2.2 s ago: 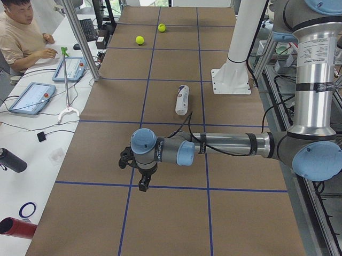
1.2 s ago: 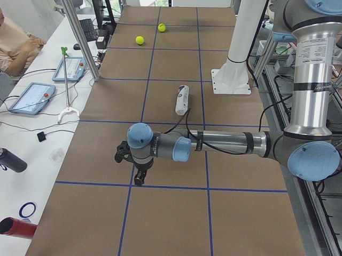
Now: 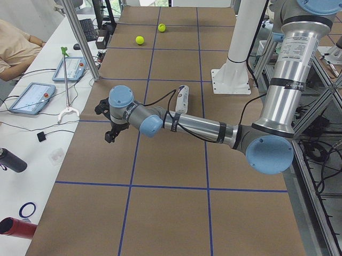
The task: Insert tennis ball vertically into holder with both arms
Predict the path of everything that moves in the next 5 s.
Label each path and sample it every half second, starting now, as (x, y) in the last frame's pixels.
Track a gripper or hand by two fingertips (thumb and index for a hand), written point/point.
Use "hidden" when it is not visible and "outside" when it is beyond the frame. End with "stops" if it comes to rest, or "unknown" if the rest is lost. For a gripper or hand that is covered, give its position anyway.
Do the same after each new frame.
robot's left gripper: (113, 141)/(126, 128) (120, 103)/(135, 97) (135, 81)/(149, 78) (152, 76)/(165, 74) (157, 78)/(170, 77) (163, 82)/(176, 82) (173, 83)/(186, 84) (176, 85)/(188, 87) (177, 87)/(190, 88) (177, 88)/(189, 89) (176, 90)/(188, 91)

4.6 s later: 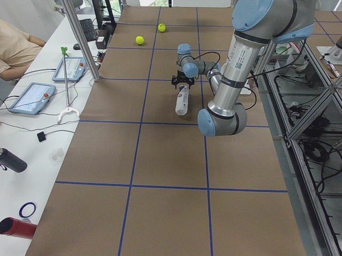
white tennis ball can: (182, 100) (182, 100) (182, 100) (182, 99) (182, 98) (181, 97) (183, 83) (184, 65) (176, 63) (168, 60) (164, 61)
robot's left gripper: (177, 89)/(189, 89) (176, 91)/(188, 91) (176, 92)/(188, 92) (177, 92)/(188, 93) (177, 93)/(188, 93) (177, 90)/(187, 90) (177, 72)/(187, 72) (177, 51)/(187, 49) (169, 35)/(179, 33) (160, 43)/(169, 40) (157, 55)/(166, 52)
robot's right gripper: (172, 10)/(172, 5) (172, 10)/(172, 5) (172, 10)/(172, 5) (172, 10)/(172, 5) (172, 10)/(172, 5) (172, 10)/(172, 5) (172, 10)/(172, 5) (172, 10)/(172, 5) (171, 9)/(171, 5) (168, 7)/(167, 3) (166, 6)/(164, 1)

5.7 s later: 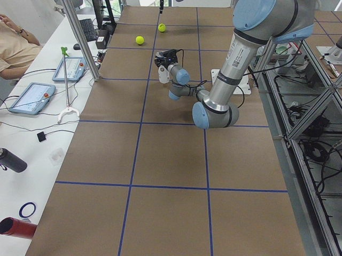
yellow tennis ball: (161, 28) (161, 28) (161, 28) (161, 28) (161, 28) (161, 28) (157, 23) (153, 19) (152, 18) (151, 17) (152, 21)
robot's right gripper: (162, 15)/(162, 11) (161, 22)/(161, 18) (163, 28)/(162, 23) (163, 31)/(163, 27) (163, 32)/(163, 29) (162, 32)/(161, 29) (157, 27)/(157, 25) (154, 21)/(154, 19) (149, 19)/(150, 17) (149, 19)/(151, 17) (150, 20)/(152, 19)

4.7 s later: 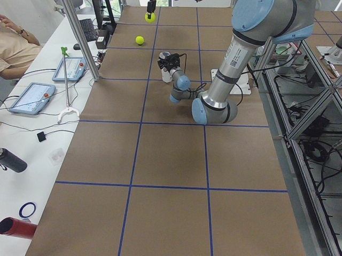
yellow tennis ball: (150, 17) (153, 23) (157, 33) (161, 41) (163, 45) (164, 49) (165, 51) (166, 53) (166, 55) (167, 63) (168, 74)
hand on the right: (4, 22)/(1, 18) (4, 22)/(1, 18) (4, 22)/(1, 18) (4, 22)/(1, 19) (4, 22)/(1, 19) (4, 22)/(1, 19) (5, 24)/(2, 20) (6, 25)/(3, 22) (7, 27)/(5, 24) stops
robot's right gripper: (149, 19)/(152, 18) (151, 24)/(154, 23) (157, 36)/(160, 34) (159, 45)/(162, 42) (160, 50)/(164, 46) (162, 51)/(165, 47) (165, 52)/(168, 47) (166, 51)/(170, 46) (166, 50)/(170, 44) (166, 49)/(170, 43) (161, 41)/(164, 36)

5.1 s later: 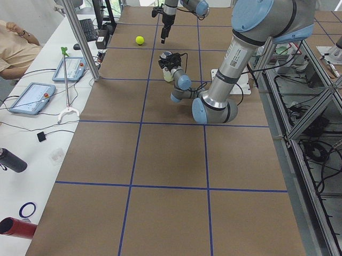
yellow tennis ball: (139, 40) (139, 40) (139, 40) (139, 40) (139, 40) (139, 40) (139, 38) (138, 35) (142, 34) (149, 33) (155, 35)
hand on the right: (9, 29)/(6, 26) (32, 29)/(33, 26) (54, 29)/(58, 26) outside outside outside outside outside outside outside outside
robot's right gripper: (159, 38)/(162, 33) (149, 24)/(151, 19) (136, 25)/(137, 20) (134, 31)/(134, 26) (136, 38)/(137, 33) (141, 43)/(141, 38) (142, 45)/(142, 39) (139, 41)/(139, 37) (142, 36)/(143, 33) (151, 35)/(153, 32) (160, 38)/(163, 35)

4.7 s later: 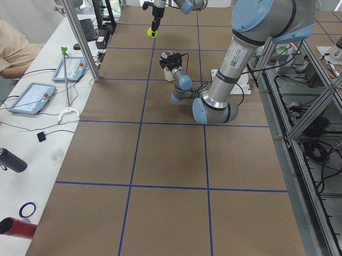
yellow tennis ball: (152, 33) (157, 36) (162, 39) (168, 43) (169, 53) (170, 64) (171, 70) stops
robot's left gripper: (162, 57)/(172, 54) (163, 57)/(173, 54) (163, 57)/(173, 54) (163, 57)/(173, 54) (163, 57)/(173, 54) (163, 57)/(173, 54) (163, 57)/(173, 53) (163, 57)/(174, 53) (163, 53)/(175, 49) (164, 48)/(176, 44) (159, 47)/(171, 43)
robot's right gripper: (154, 37)/(156, 34) (164, 39)/(166, 36) (168, 43)/(170, 40) (168, 46)/(170, 43) (167, 48)/(170, 43) (168, 47)/(171, 42) (165, 42)/(168, 37) (162, 38)/(165, 33) (160, 35)/(163, 31) (156, 29)/(159, 25) (150, 19)/(150, 13)

